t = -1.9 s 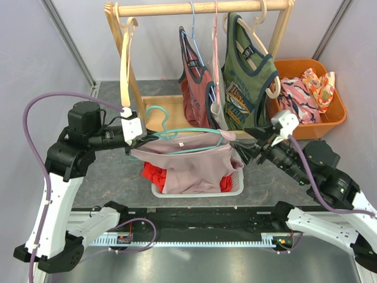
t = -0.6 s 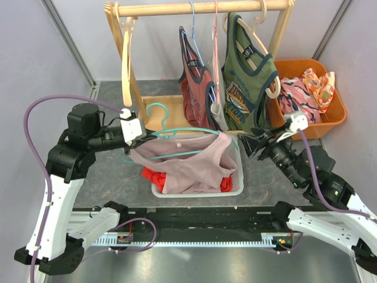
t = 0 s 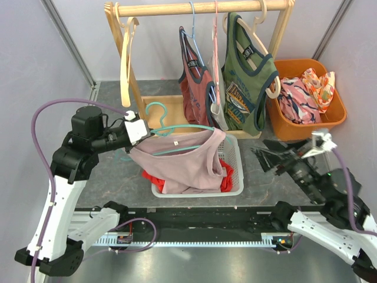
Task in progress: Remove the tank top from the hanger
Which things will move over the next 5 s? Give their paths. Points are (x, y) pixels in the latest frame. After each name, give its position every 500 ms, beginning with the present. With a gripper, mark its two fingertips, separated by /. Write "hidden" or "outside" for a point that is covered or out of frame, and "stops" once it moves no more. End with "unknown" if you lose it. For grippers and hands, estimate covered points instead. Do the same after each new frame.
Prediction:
teal plastic hanger: (176, 135) (175, 132) (174, 130) (175, 131) (175, 132) (174, 134) (172, 136) (171, 132) (174, 124) (183, 133) (188, 135)
dusty pink tank top: (183, 161) (183, 159) (183, 157) (183, 158) (182, 158) (182, 159) (188, 161) (188, 163) (180, 166) (179, 169) (181, 169)
robot's left gripper: (154, 132)/(154, 132) (153, 127)/(153, 127) (153, 127)/(153, 127) (153, 128)/(154, 128) (153, 129)/(153, 129) (152, 130)/(152, 130) (149, 132)/(149, 132) (145, 128)/(145, 128) (150, 116)/(150, 116) (167, 120)/(167, 121) (170, 120)/(170, 121)
robot's right gripper: (250, 146)/(262, 139) (215, 157)/(222, 151) (208, 151)/(214, 145) (212, 152)/(220, 145) (209, 152)/(217, 145) (210, 149)/(210, 149) (232, 147)/(232, 147) (238, 143)/(238, 143) (222, 157)/(235, 149) (238, 132)/(254, 117) (212, 149)/(221, 133)

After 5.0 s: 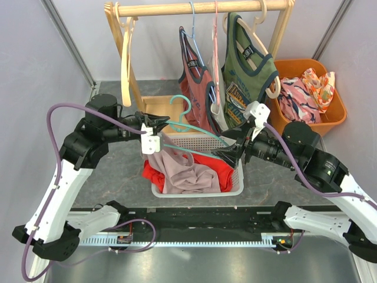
teal plastic hanger: (188, 135) (191, 137) (204, 139) (216, 135) (217, 132) (213, 136) (222, 137) (239, 137) (234, 122) (218, 102) (202, 79)
dusty pink tank top: (181, 169) (182, 167) (183, 162) (186, 159) (188, 157) (187, 159) (185, 159) (180, 158) (186, 166) stops
robot's left gripper: (170, 120)/(170, 121) (170, 123)/(170, 123) (169, 110)/(170, 136) (161, 129)/(165, 154) (171, 140)/(175, 161) (175, 140)/(176, 144) (166, 130)/(166, 130) (161, 115)/(161, 115) (177, 141)/(178, 146) (166, 152)/(172, 171) (156, 120)/(165, 145)
robot's right gripper: (212, 149)/(221, 133) (211, 147)/(212, 145) (233, 150)/(234, 149) (247, 147)/(248, 147) (249, 146)/(250, 145) (243, 149)/(244, 148) (250, 152)/(251, 151) (277, 158)/(277, 157) (263, 142)/(264, 142) (245, 121)/(246, 120) (224, 94)/(225, 93)

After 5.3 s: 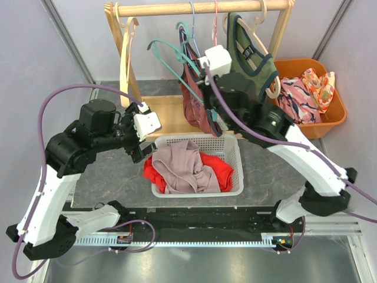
teal plastic hanger: (185, 68) (166, 51) (158, 43) (161, 37) (155, 39) (150, 41) (146, 44) (142, 46) (140, 48) (144, 49) (146, 49)
robot's left gripper: (146, 123)/(157, 148) (134, 132)/(146, 157) (132, 133)/(144, 159) stops
robot's right gripper: (203, 84)/(204, 83) (184, 70)/(186, 69) (175, 65)/(176, 65) (175, 57)/(176, 56) (171, 62)/(172, 62) (158, 67)/(159, 66) (152, 69)/(153, 68) (143, 84)/(157, 77) (186, 56)/(208, 50) (197, 58)/(215, 53) (200, 74)/(214, 71)

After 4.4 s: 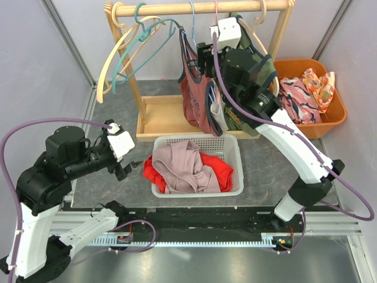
teal plastic hanger: (143, 48) (145, 49) (147, 50) (145, 49) (145, 50) (149, 52) stops
light blue wire hanger: (199, 54) (202, 54) (206, 54) (210, 52) (207, 49) (197, 54) (205, 54) (212, 53) stops
robot's right gripper: (200, 52)/(220, 48) (200, 68)/(216, 64) (204, 81)/(213, 78) (207, 67)/(216, 64) (200, 63)/(209, 59) (193, 73)/(201, 67) (210, 62)/(217, 58) (196, 62)/(212, 56) (200, 46)/(224, 42) (208, 58)/(229, 56) (208, 64)/(223, 62)

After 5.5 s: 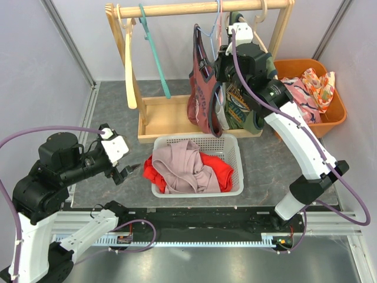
rust red printed tank top: (206, 87) (202, 89) (196, 89) (195, 86) (195, 83) (195, 75) (208, 71) (227, 68) (241, 64) (241, 76) (214, 115)
light blue wire hanger: (211, 53) (203, 53) (194, 54) (192, 52) (191, 50) (197, 46) (229, 45) (273, 44) (299, 42) (295, 53) (241, 86)
robot's right gripper: (215, 64)/(217, 63) (191, 65)/(193, 65) (185, 73)/(199, 68) (195, 74)/(196, 73) (200, 69)/(200, 69) (205, 61)/(205, 61) (235, 80)/(235, 80) (290, 74)/(290, 74) (293, 75)/(293, 75) (340, 76)/(340, 76) (255, 95)/(255, 95)

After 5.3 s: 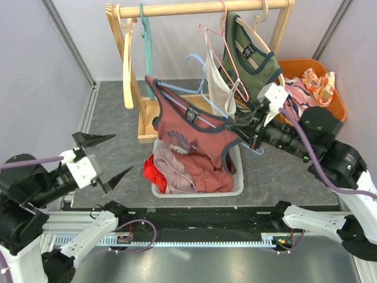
rust red printed tank top: (198, 137) (194, 151) (190, 159) (191, 160) (189, 161) (186, 165) (185, 170) (185, 171) (185, 171) (184, 168) (184, 165)
light blue wire hanger: (209, 105) (203, 132) (197, 148) (192, 146) (186, 147) (193, 169) (208, 202) (209, 206) (209, 208) (205, 204) (200, 198)
robot's left gripper: (118, 134)/(134, 164) (135, 128)/(146, 158) (159, 127)/(163, 159) (169, 130)/(170, 158) (171, 140)/(172, 144) (169, 134)/(169, 136) (169, 149)/(170, 152) (168, 146)/(168, 149) (165, 143)/(165, 147) (162, 143)/(163, 148) (161, 144)/(162, 149)
robot's right gripper: (227, 124)/(227, 124) (226, 153)/(226, 153) (219, 154)/(219, 154) (210, 152)/(210, 152) (207, 148)/(207, 148) (215, 136)/(226, 119) (220, 153)/(228, 138) (218, 183)/(221, 166) (207, 196)/(208, 181) (201, 191)/(201, 191) (195, 168)/(195, 168)

